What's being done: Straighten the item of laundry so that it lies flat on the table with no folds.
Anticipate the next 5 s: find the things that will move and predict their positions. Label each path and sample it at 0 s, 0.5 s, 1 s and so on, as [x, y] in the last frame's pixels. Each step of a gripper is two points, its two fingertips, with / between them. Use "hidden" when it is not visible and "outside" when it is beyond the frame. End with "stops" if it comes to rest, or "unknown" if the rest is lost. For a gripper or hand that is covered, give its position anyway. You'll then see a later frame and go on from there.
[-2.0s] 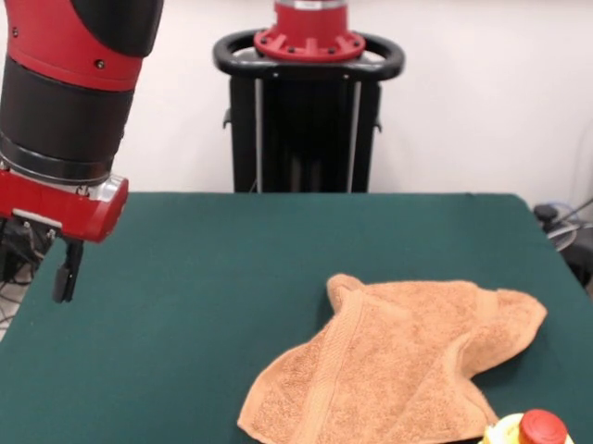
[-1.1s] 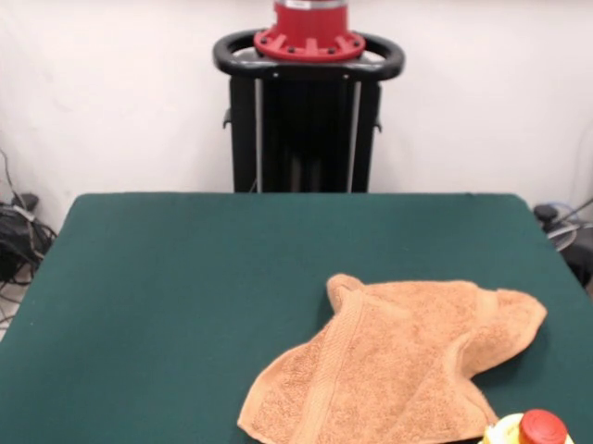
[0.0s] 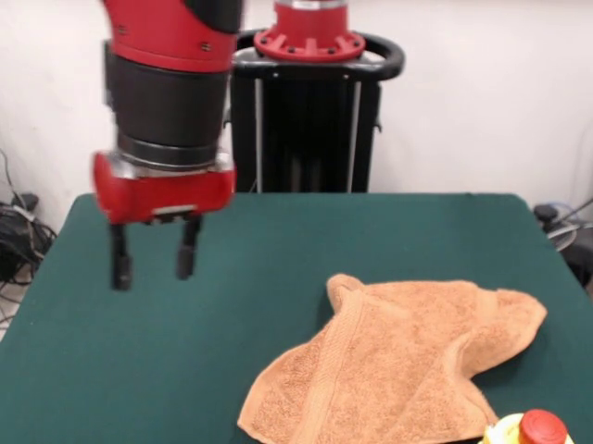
gripper: [180, 274]/[139, 284] [254, 268]/[219, 277] [316, 266]/[285, 274] [317, 273]/[287, 279] [329, 272]/[300, 277] [335, 268]/[308, 273] [342, 262]/[317, 266] [380, 277]/[356, 282] [381, 302]/[357, 307] [362, 308]/[337, 312] [370, 311]/[346, 316]

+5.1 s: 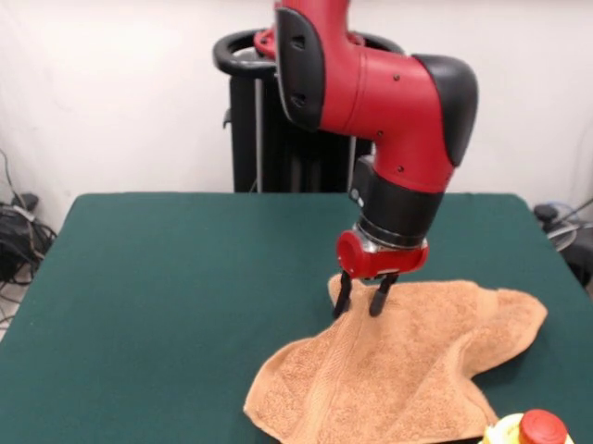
orange towel: [391, 363] [392, 363] [390, 362] [389, 361] [387, 361] [386, 360] [382, 360] [352, 359] [271, 355] [236, 351] [237, 351]
gripper: [371, 311]/[347, 316] [376, 318]/[353, 322] [370, 321]/[346, 325] [358, 322]/[334, 325] [351, 324]/[337, 326] [344, 325]/[344, 325] [341, 326]/[341, 326] [310, 331]/[310, 331] [222, 302]/[222, 302] [179, 284]/[179, 284] [194, 288]/[194, 288]

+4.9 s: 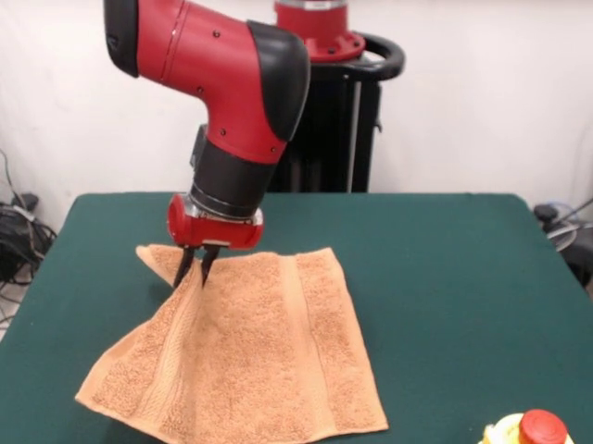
gripper: [191, 287]/[191, 287] [197, 288]/[197, 288] [197, 288]/[197, 288] [191, 288]/[191, 288] [181, 292]/[181, 292] [175, 298]/[175, 298] [174, 302]/[174, 302] [175, 302]/[175, 302] [174, 304]/[174, 304] [175, 306]/[175, 306] [196, 308]/[163, 311]

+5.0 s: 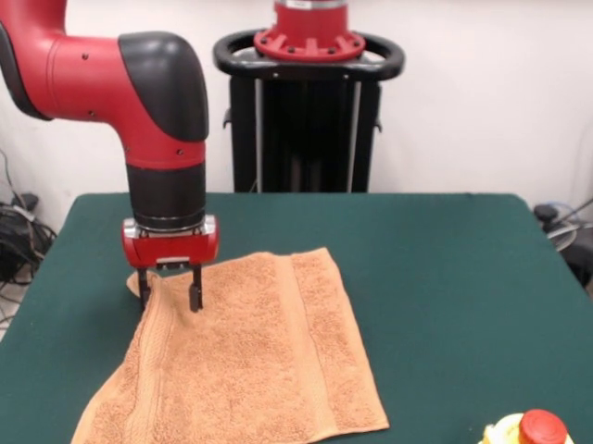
orange towel: [233, 356] [234, 356] [235, 355] [241, 352] [246, 349] [242, 350] [237, 352] stops
gripper: [196, 308]/[163, 311] [198, 308]/[165, 312] [203, 305]/[171, 309] [228, 285]/[196, 291] [270, 292]/[242, 299] [235, 300]/[205, 305] [203, 298]/[173, 303] [198, 298]/[167, 302] [130, 255]/[96, 258] [76, 129]/[39, 131] [53, 1]/outside

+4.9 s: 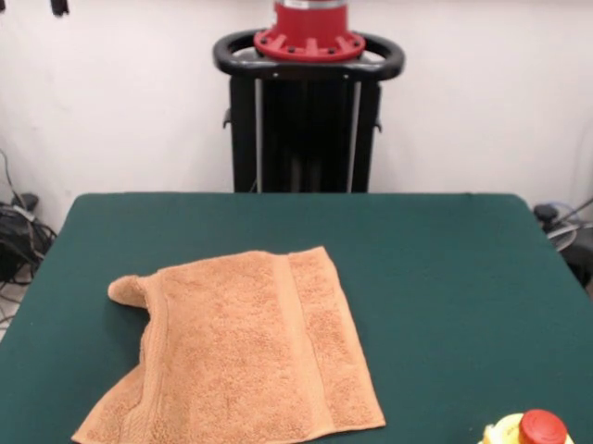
gripper: [56, 15]/[12, 13] outside [178, 117]/[133, 114] [243, 197]/[207, 202] [257, 234]/[225, 242] [253, 252]/[224, 261] [258, 266]/[233, 274] [271, 277]/[247, 286] [274, 291]/[248, 297] [269, 297]/[242, 303] [284, 301]/[261, 307]

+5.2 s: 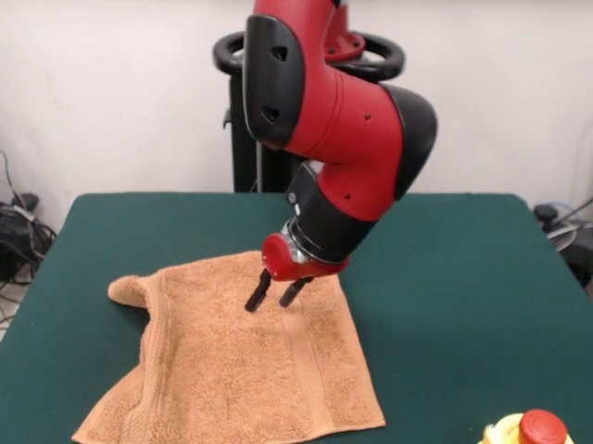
orange towel: [234, 352] [234, 352] [234, 352] [234, 352] [234, 352] [234, 352] [235, 352] [239, 353] [249, 356] [254, 358] [255, 358]
gripper: [283, 302]/[261, 307] [267, 298]/[245, 303] [251, 308]/[228, 312] [241, 303]/[219, 307] [237, 304]/[216, 307] [235, 305]/[216, 307] [238, 306]/[218, 306] [245, 309]/[224, 308] [264, 311]/[243, 309] [276, 315]/[256, 312] [278, 316]/[257, 312]

